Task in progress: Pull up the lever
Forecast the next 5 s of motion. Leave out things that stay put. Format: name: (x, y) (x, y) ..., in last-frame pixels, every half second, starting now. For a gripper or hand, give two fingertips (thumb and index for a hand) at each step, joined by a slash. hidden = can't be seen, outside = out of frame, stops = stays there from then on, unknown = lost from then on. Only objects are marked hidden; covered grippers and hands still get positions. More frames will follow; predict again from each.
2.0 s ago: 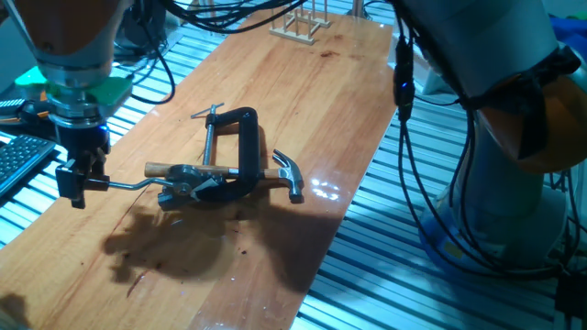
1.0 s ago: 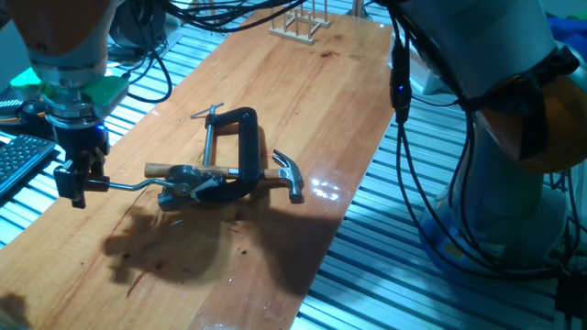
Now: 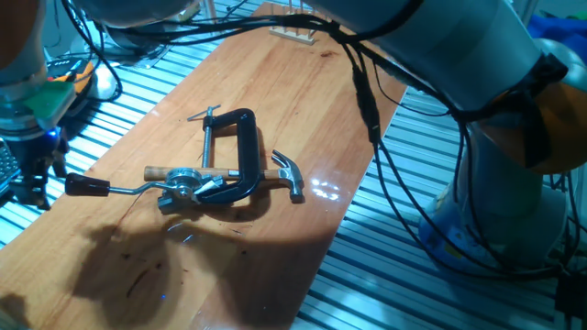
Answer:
metal lever with dark knob: (150, 189) (150, 189) (150, 189) (151, 188) (152, 186) (153, 185) (154, 183) (155, 182) (156, 182) (159, 181) (161, 179)
gripper: (33, 206)/(53, 177) (47, 204)/(62, 173) (54, 203)/(67, 173) (65, 197)/(74, 175) (68, 195)/(75, 176) (71, 190)/(79, 172) (72, 188)/(80, 171) (74, 188)/(83, 171) (77, 187)/(85, 171) (84, 187)/(93, 171) (85, 187)/(93, 170)

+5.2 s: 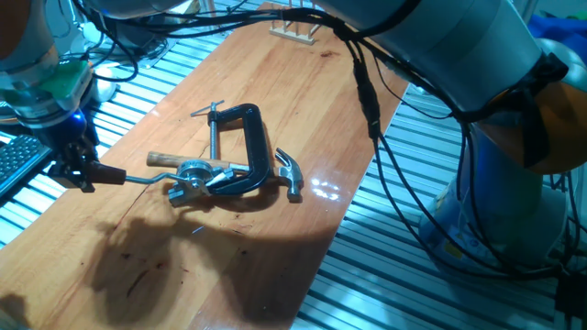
metal lever with dark knob: (162, 179) (162, 178) (162, 178) (162, 171) (170, 159) (182, 151) (182, 145) (186, 139) (184, 140) (172, 149) (165, 154)
black C-clamp: (238, 148) (239, 148) (239, 148) (239, 145) (243, 138) (247, 131) (247, 133) (248, 131) (246, 132) (240, 137) (236, 139)
claw hammer with wooden handle: (235, 168) (235, 167) (235, 167) (236, 165) (239, 156) (247, 146) (246, 145) (249, 144) (247, 144) (238, 151) (234, 153)
gripper: (85, 187)/(93, 170) (86, 185)/(94, 168) (87, 186)/(94, 168) (87, 182)/(95, 165) (104, 154)/(111, 137) (125, 144)/(131, 128) (128, 131)/(134, 115) (136, 121)/(141, 105) (135, 119)/(140, 104) (113, 138)/(119, 121) (101, 143)/(108, 127)

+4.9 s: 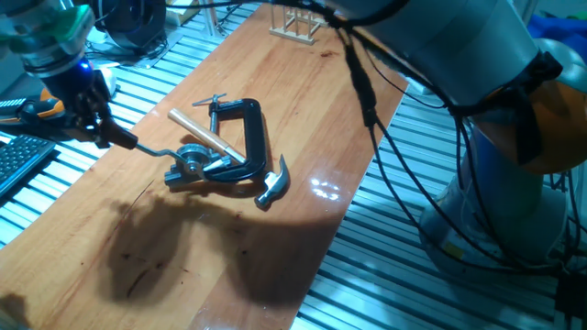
metal lever with dark knob: (165, 154) (165, 154) (167, 156) (168, 159) (168, 159) (168, 159) (177, 157) (186, 155) (188, 151) (190, 147) (193, 145)
black C-clamp: (237, 139) (236, 139) (238, 138) (238, 138) (238, 138) (238, 138) (242, 138) (245, 138) stops
claw hammer with wooden handle: (234, 153) (233, 153) (234, 153) (235, 153) (235, 153) (235, 153) (241, 151) (247, 149) stops
gripper: (103, 142)/(109, 126) (102, 142)/(108, 126) (104, 144)/(111, 126) (98, 147)/(110, 122) (86, 160)/(99, 132) (95, 161)/(104, 138) (108, 152)/(113, 140) (119, 139)/(119, 139) (124, 134)/(124, 134) (129, 125)/(129, 125) (136, 117)/(136, 117)

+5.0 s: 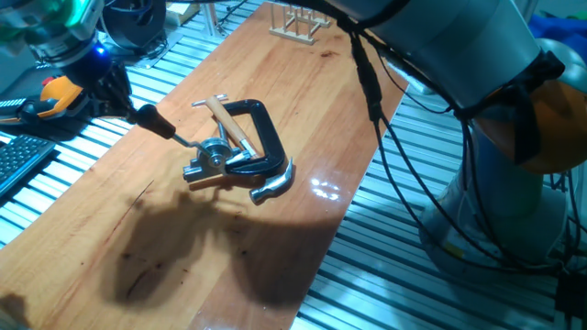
metal lever with dark knob: (193, 145) (192, 147) (185, 158) (185, 158) (185, 158) (189, 150) (194, 145) (193, 152) (189, 157) (188, 158) (179, 161)
human hand: outside outside outside outside outside outside outside outside (138, 67)/(151, 77) (202, 90)/(214, 98) (196, 111)/(210, 118)
gripper: (134, 119)/(134, 119) (135, 118)/(135, 118) (110, 129)/(112, 123) (105, 146)/(110, 130) (113, 150)/(120, 128) (126, 143)/(130, 129) (134, 124)/(135, 123) (135, 119)/(135, 119) (113, 122)/(113, 122) (107, 122)/(107, 122) (102, 120)/(102, 120)

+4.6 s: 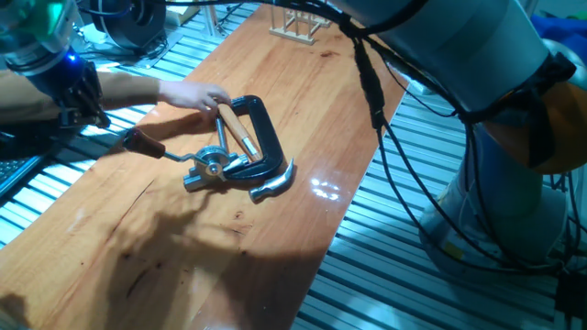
metal lever with dark knob: (188, 158) (176, 162) (165, 166) (162, 168) (161, 168) (161, 168) (161, 168) (161, 168) (162, 167) (166, 163) (174, 153)
black C-clamp: (246, 138) (242, 141) (237, 145) (236, 146) (236, 147) (236, 147) (236, 147) (236, 147) (236, 147) (237, 145) (241, 140)
claw hammer with wooden handle: (251, 148) (236, 154) (221, 161) (218, 162) (218, 162) (218, 162) (218, 162) (218, 162) (218, 162) (220, 160) (225, 155)
human hand: (218, 95)/(230, 103) (191, 115)/(205, 121) (163, 135)/(179, 140) (156, 139)/(174, 147) (156, 139)/(174, 148) (156, 139)/(174, 148) (157, 139)/(175, 148) (157, 139)/(175, 148) (157, 139)/(176, 147) (158, 138)/(178, 145) (162, 134)/(181, 140)
gripper: (103, 120)/(103, 120) (100, 120)/(100, 120) (98, 120)/(98, 120) (97, 118)/(97, 118) (87, 133)/(90, 125) (75, 143)/(85, 121) (68, 152)/(81, 115) (82, 156)/(91, 124) (92, 160)/(99, 134) (96, 157)/(102, 138) (112, 135)/(117, 119)

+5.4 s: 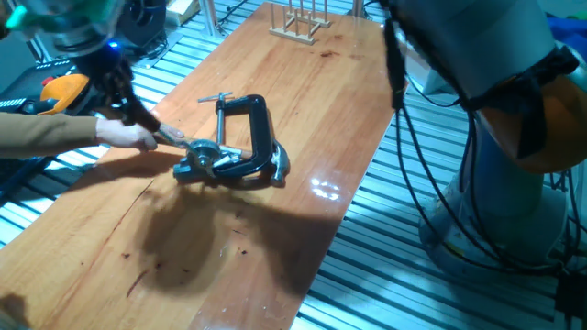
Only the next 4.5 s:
metal lever with dark knob: (181, 145) (196, 132) (206, 126) (209, 124) (207, 124) (206, 125) (206, 125) (207, 125) (208, 124) (214, 123)
black C-clamp: (244, 136) (248, 124) (251, 119) stops
claw hammer with wooden handle: (228, 151) (232, 140) (235, 135) stops
human hand: (165, 131)/(184, 137) (171, 122)/(190, 127) stops
gripper: (129, 120)/(134, 104) (153, 102)/(157, 87) (172, 101)/(175, 86) (188, 107)/(190, 92) (178, 105)/(181, 90) (150, 102)/(160, 76) (119, 106)/(130, 80) (144, 112)/(148, 99) (173, 100)/(174, 99) (179, 99)/(179, 99)

